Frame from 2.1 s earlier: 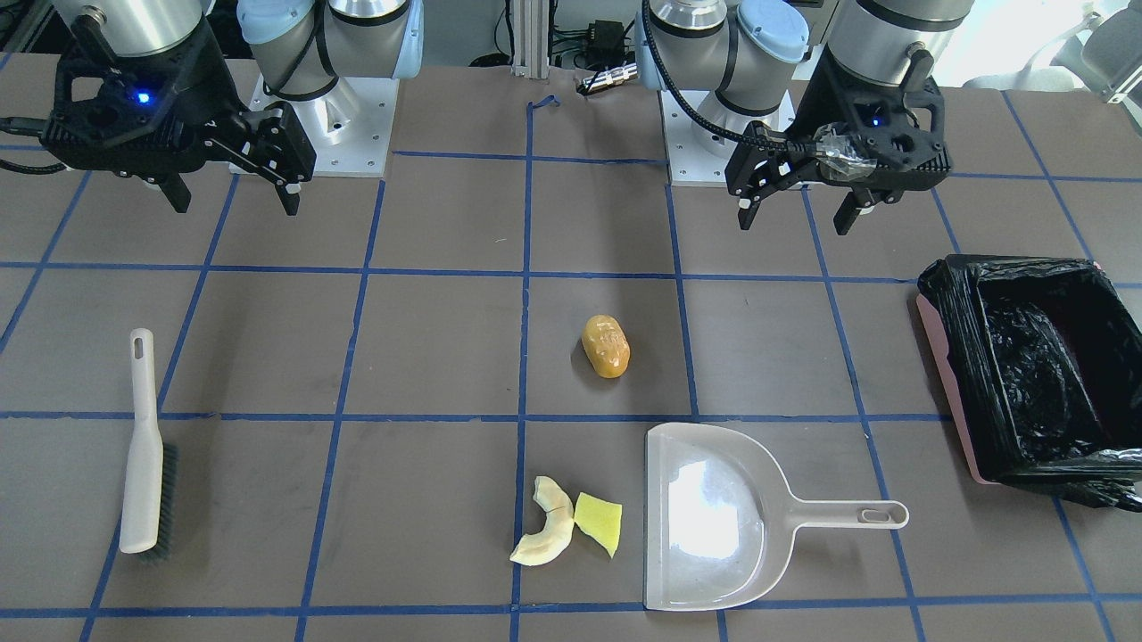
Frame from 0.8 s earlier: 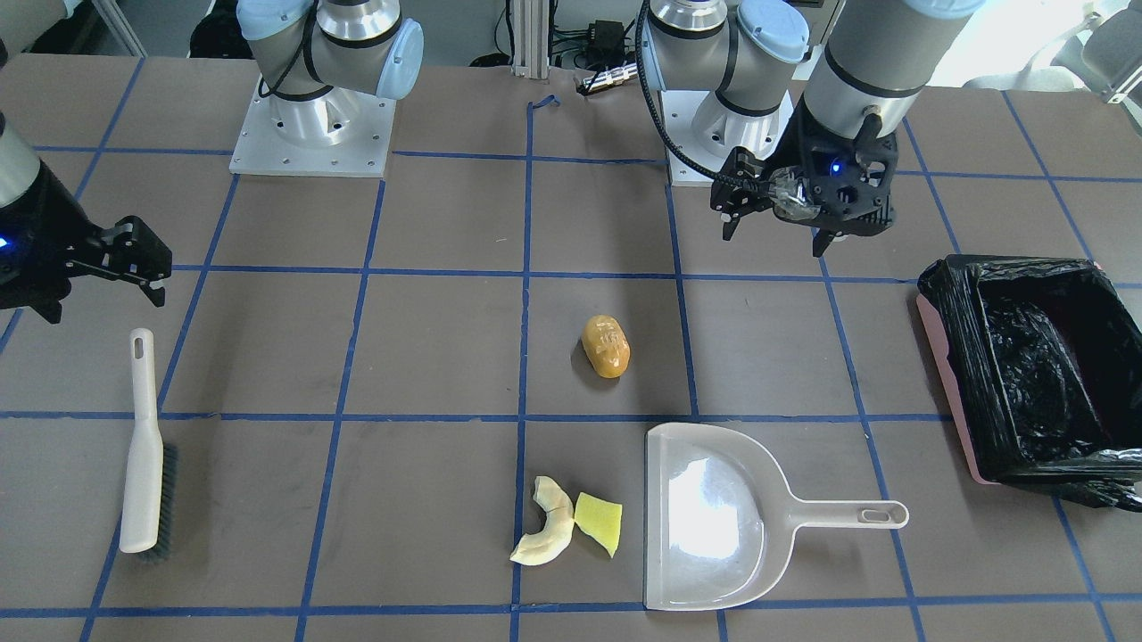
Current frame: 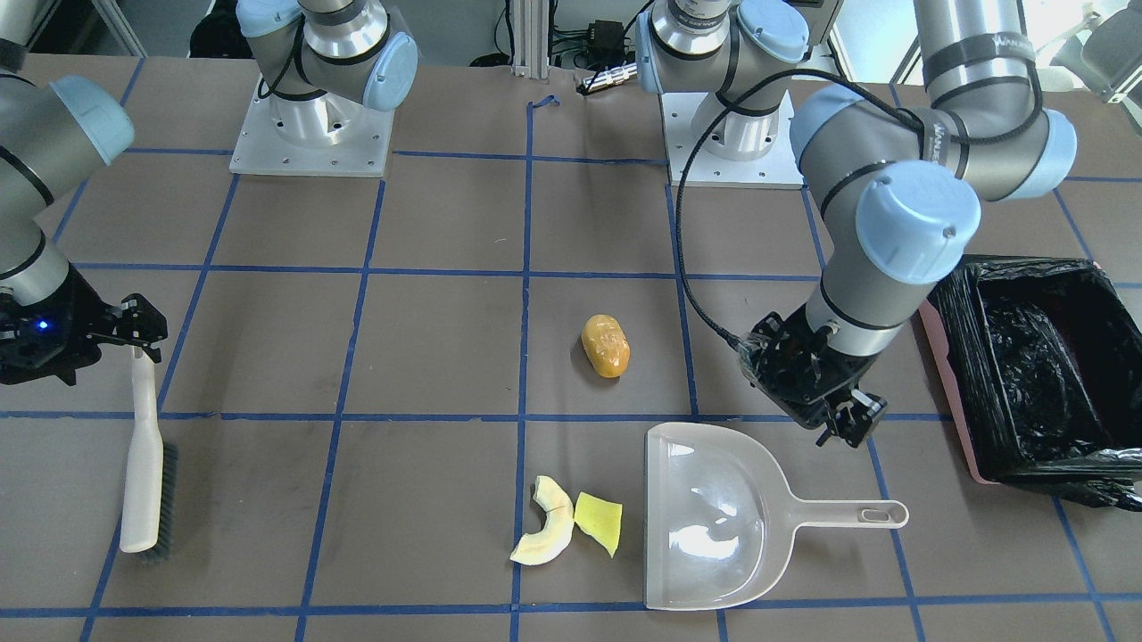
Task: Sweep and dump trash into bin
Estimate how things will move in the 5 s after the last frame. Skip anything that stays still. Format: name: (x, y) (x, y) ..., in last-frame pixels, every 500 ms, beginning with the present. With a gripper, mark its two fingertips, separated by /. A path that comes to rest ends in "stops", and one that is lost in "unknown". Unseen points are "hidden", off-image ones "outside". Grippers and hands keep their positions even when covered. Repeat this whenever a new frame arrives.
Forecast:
white hand brush: (145, 458) (145, 458) (145, 458) (143, 457) (142, 455) (159, 452) (253, 449) (383, 447) (454, 469) (488, 482) (530, 484)
pale curved melon slice: (548, 523) (548, 523) (548, 523) (548, 523) (548, 523) (548, 523) (548, 523) (548, 523) (548, 523) (549, 523) (575, 517)
robot's left gripper: (817, 433)/(756, 380) (858, 519)/(820, 450) (847, 553)/(829, 481) (841, 549)/(824, 480) (834, 538)/(824, 502) (835, 534)/(828, 509) (835, 532)/(829, 508) (828, 518)/(822, 494) (825, 512)/(819, 488) stops
robot's right gripper: (152, 358)/(72, 378) (174, 365)/(102, 386) (176, 366)/(113, 385) (160, 370)/(121, 381) (148, 373)/(127, 378) (159, 353)/(136, 357) (279, 338)/(256, 339) (405, 343)/(384, 343) (474, 370)/(453, 370) (505, 386)/(485, 386) (537, 395)/(518, 395)

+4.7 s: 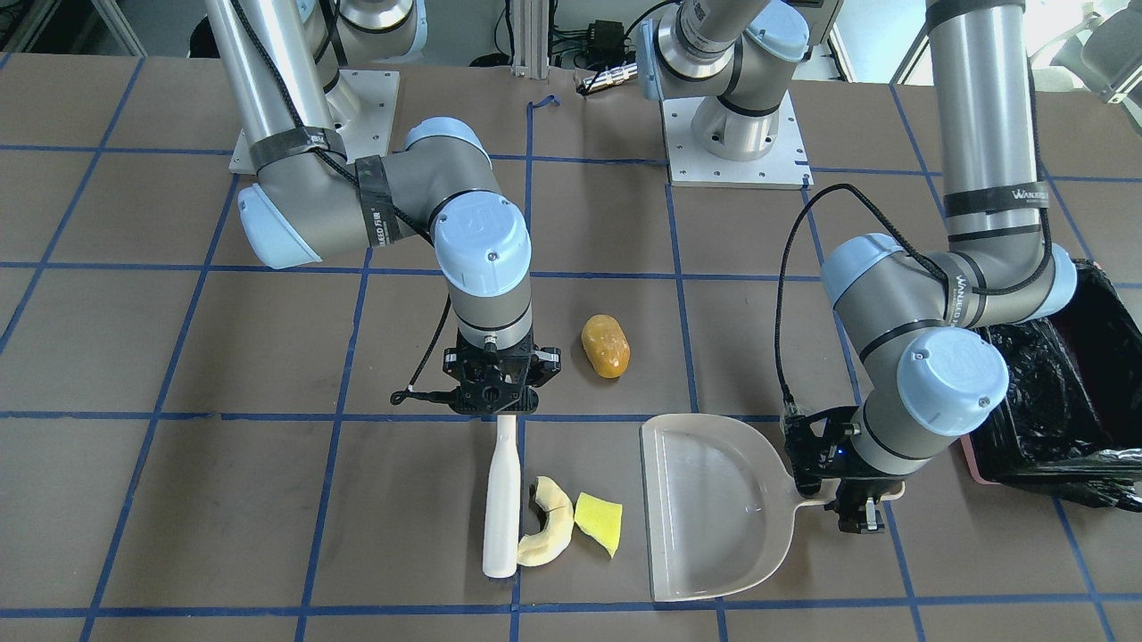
white hand brush: (503, 489) (552, 479) (602, 470) (623, 455) (617, 435) (594, 396) (557, 341) (525, 289) (561, 296) (598, 302) (635, 308)
white dustpan: (728, 506) (729, 506) (729, 505) (730, 504) (731, 502) (728, 471) (722, 417) (715, 365) (711, 357) (706, 349) (701, 341)
orange-brown potato: (605, 346) hidden hidden hidden (605, 346) (605, 346) (605, 346) (606, 346) (625, 350) (643, 353) (662, 357)
pale curved melon slice: (550, 523) (597, 513) (644, 504) (678, 495) (699, 487) (702, 458) (690, 412) (678, 369) (681, 362) (683, 355) (685, 348)
yellow sponge piece: (600, 523) (639, 525) (679, 528) (709, 529) (727, 527) (730, 497) (722, 444) (714, 394) (716, 384) (717, 375) (719, 366)
robot's left gripper: (828, 510)/(822, 485) (829, 508)/(823, 484) (829, 508)/(823, 484) (829, 508)/(823, 484) (830, 507)/(824, 483) (834, 495)/(828, 470) (817, 419)/(813, 396) (804, 372)/(801, 351) (797, 351)/(794, 331) (787, 345)/(785, 324) (785, 344)/(783, 324)
robot's right gripper: (517, 392)/(497, 392) (559, 392)/(540, 392) (616, 375)/(597, 374) (672, 366)/(653, 365) (669, 349)/(650, 347) (597, 302)/(578, 301) (533, 242)/(515, 240) (545, 215)/(528, 213) (573, 227)/(557, 225) (611, 240)/(594, 239) (654, 241)/(637, 240)

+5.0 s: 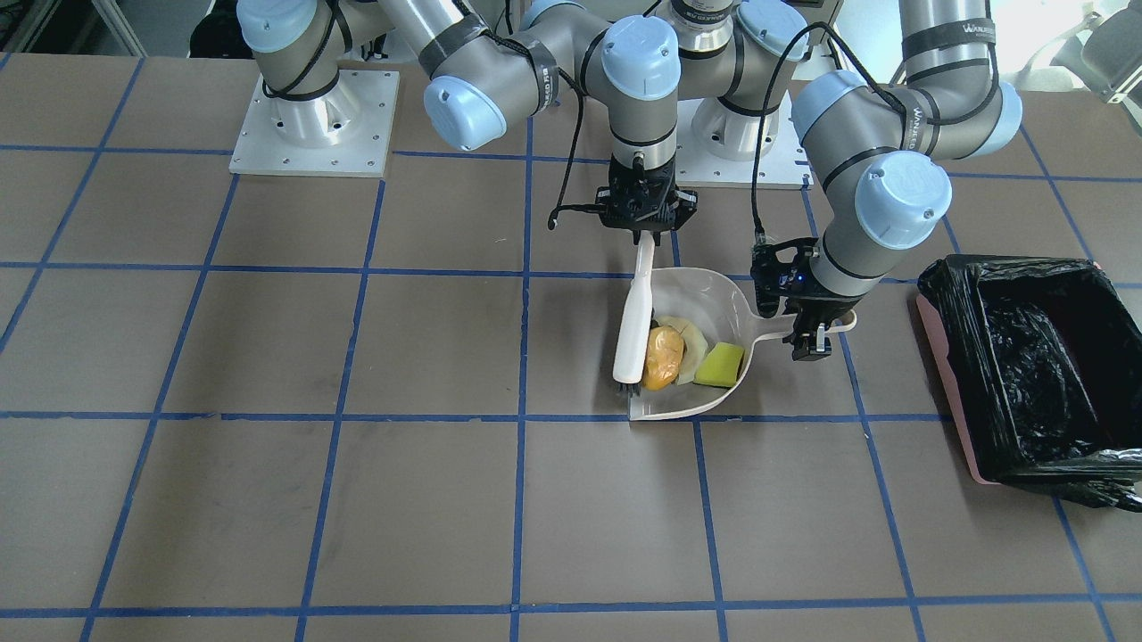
white hand brush: (635, 309) (628, 312) (620, 315) (613, 318) (609, 321) (584, 335) (558, 350) (515, 370) (495, 377) (446, 394) (338, 430)
white dustpan: (701, 341) (699, 343) (697, 344) (695, 346) (692, 348) (686, 354) (680, 360) (674, 367) (666, 375) (674, 383) (710, 390)
orange-brown potato: (662, 357) (658, 357) (654, 358) (651, 359) (649, 361) (641, 366) (633, 372) (626, 383) (617, 392) (627, 401) (669, 410)
pale curved melon slice: (685, 348) (684, 348) (683, 349) (681, 350) (679, 352) (673, 358) (666, 363) (660, 371) (651, 379) (658, 385) (694, 389)
yellow sponge piece: (719, 366) (717, 367) (715, 369) (713, 371) (711, 373) (705, 378) (698, 383) (693, 390) (685, 397) (696, 404) (740, 410)
robot's left gripper: (785, 344)/(783, 324) (785, 350)/(783, 330) (782, 353)/(779, 333) (782, 355)/(780, 334) (780, 355)/(777, 335) (775, 358)/(772, 338) (763, 363)/(760, 342) (757, 368)/(752, 347) (749, 373)/(743, 352) (741, 378)/(734, 357) (760, 385)/(748, 363)
robot's right gripper: (654, 241)/(637, 240) (658, 234)/(641, 232) (637, 246)/(620, 244) (624, 249)/(607, 248) (620, 253)/(603, 252) (601, 264)/(585, 263) (569, 274)/(551, 272) (516, 286)/(497, 286) (495, 291)/(475, 291) (475, 296)/(455, 296) (383, 327)/(362, 327)

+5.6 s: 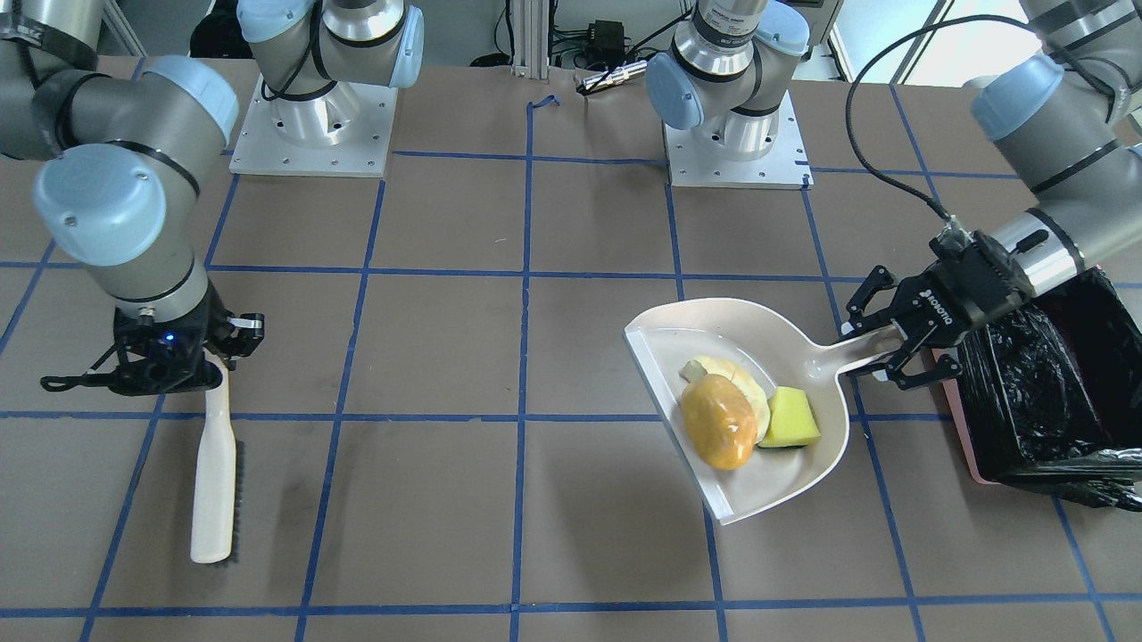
white hand brush: (216, 471) (128, 503) (113, 494) (123, 485) (136, 478) (148, 471) (152, 465) stops
white dustpan: (751, 398) (867, 354) (959, 318) (1020, 296) (1072, 277) (1113, 265) (1124, 269) (1135, 273) stops
orange-brown potato: (717, 421) (838, 373) (932, 336) (998, 315) (1057, 298) (1089, 297) (1052, 339) (1017, 380) stops
pale curved melon slice: (735, 394) (849, 348) (939, 311) (1005, 289) (1066, 272) (1110, 259) hidden hidden hidden (989, 332) (989, 332)
yellow sponge piece: (789, 417) (906, 372) (996, 333) hidden hidden hidden hidden (1140, 305) (1134, 302) (1129, 298) (1124, 307)
robot's left gripper: (841, 379)/(826, 355) (953, 337)/(936, 314) (1041, 297)/(1024, 275) (1111, 262)/(1093, 242) outside outside outside outside outside outside outside
robot's right gripper: (230, 364)/(206, 365) (149, 398)/(125, 399) (151, 400)/(129, 398) (166, 389)/(145, 388) (176, 383)/(155, 383) (176, 384)/(155, 384) (182, 385)/(153, 384) (189, 385)/(143, 384) (178, 389)/(118, 388) (169, 396)/(97, 394) (145, 389)/(64, 387)

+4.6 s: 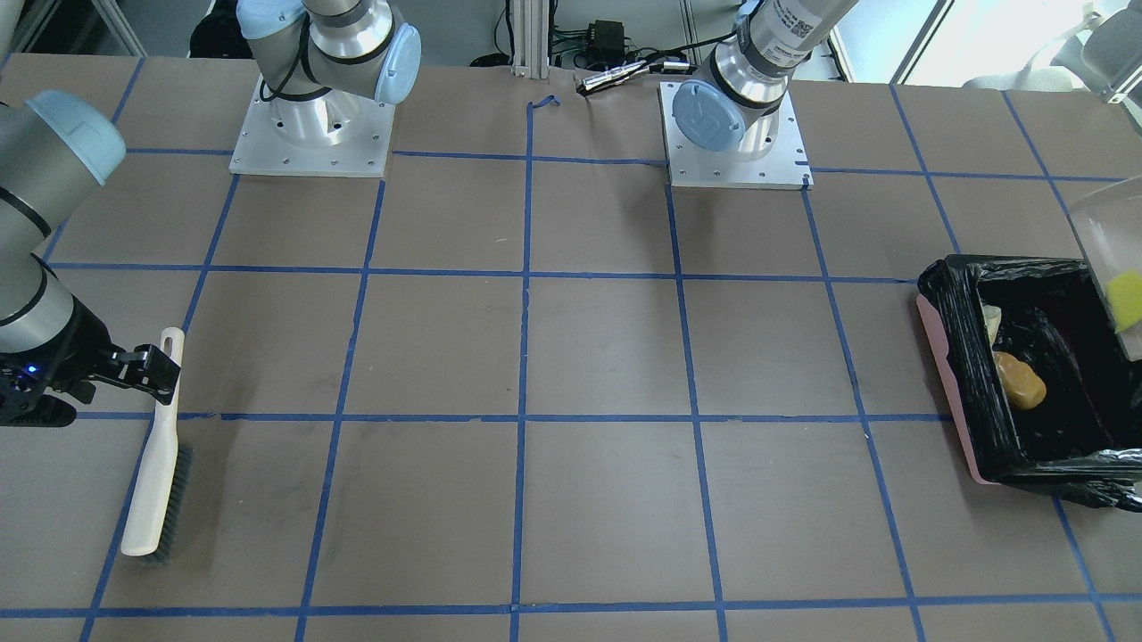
white dustpan: (1138, 268) (1137, 276) (1135, 284) (1111, 315) (1080, 354) (1049, 392) (915, 458) (807, 499) (757, 509) (746, 504) (735, 499)
yellow sponge piece: (1128, 298) (1124, 309) (1120, 320) hidden hidden hidden hidden hidden hidden hidden hidden
robot's left gripper: outside outside outside outside outside outside (1028, 458)/(1017, 431) (894, 517)/(886, 490) (840, 518)/(835, 492) (818, 508)/(814, 483) (816, 509)/(812, 484)
robot's right gripper: (166, 397)/(93, 395) (141, 383)/(57, 381) (197, 326)/(104, 319) (235, 282)/(141, 272) (279, 252)/(185, 246) (306, 245)/(212, 243) (307, 249)/(212, 248) stops

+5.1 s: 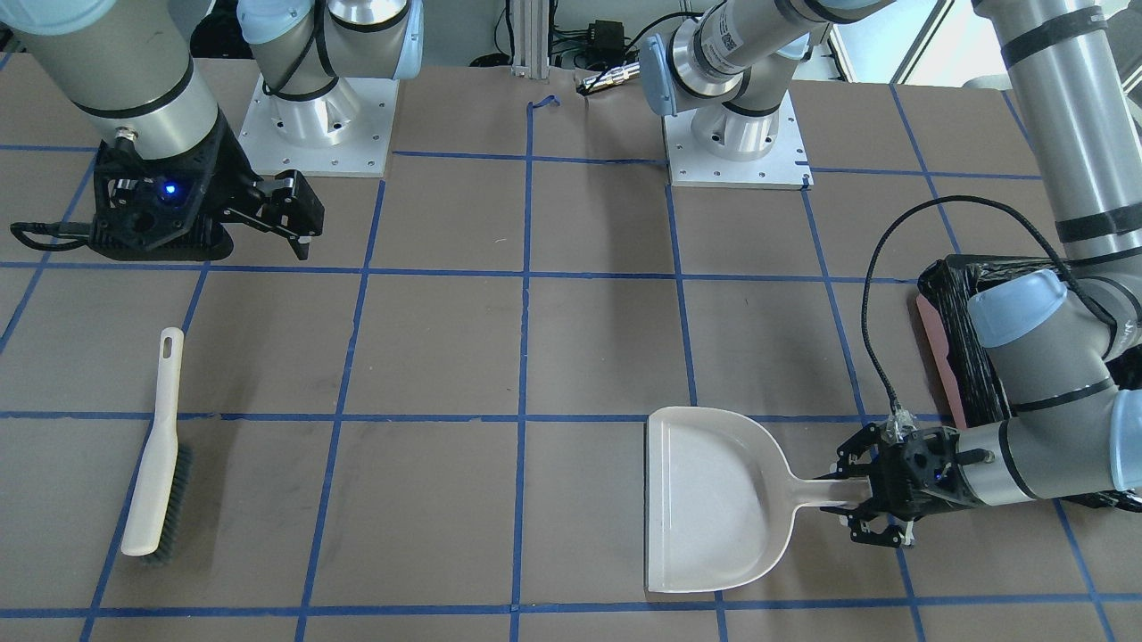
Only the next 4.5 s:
robot's left gripper: (816, 509)/(812, 484) (809, 504)/(805, 477) (829, 520)/(812, 447) (836, 455)/(799, 381) (864, 323)/(798, 270) (867, 233)/(786, 207) (807, 205)/(724, 196) (802, 198)/(718, 197) (809, 221)/(725, 221) (813, 245)/(728, 243)

